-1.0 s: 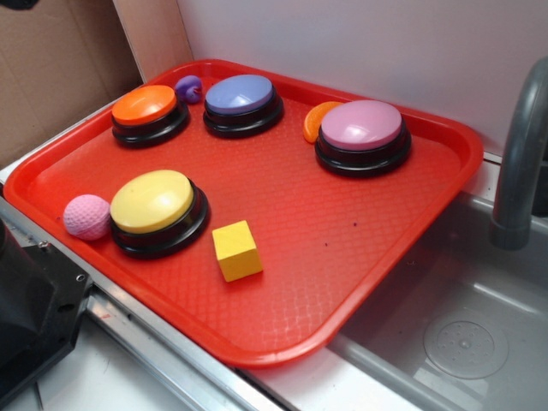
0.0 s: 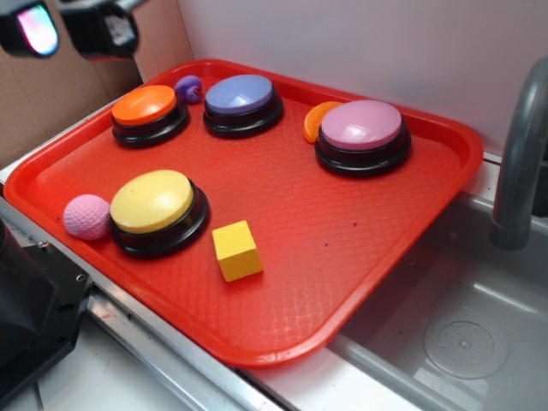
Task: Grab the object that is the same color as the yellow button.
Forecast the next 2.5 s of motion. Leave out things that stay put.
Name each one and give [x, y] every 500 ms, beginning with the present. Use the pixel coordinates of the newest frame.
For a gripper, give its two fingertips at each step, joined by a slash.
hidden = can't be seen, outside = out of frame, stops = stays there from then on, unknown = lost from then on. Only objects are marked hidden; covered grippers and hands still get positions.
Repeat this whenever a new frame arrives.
robot's right gripper: [53, 54]/[114, 53] [110, 132]/[190, 119] [167, 199]/[244, 177] [199, 250]/[273, 227] [221, 279]/[293, 256] [226, 272]/[280, 253]

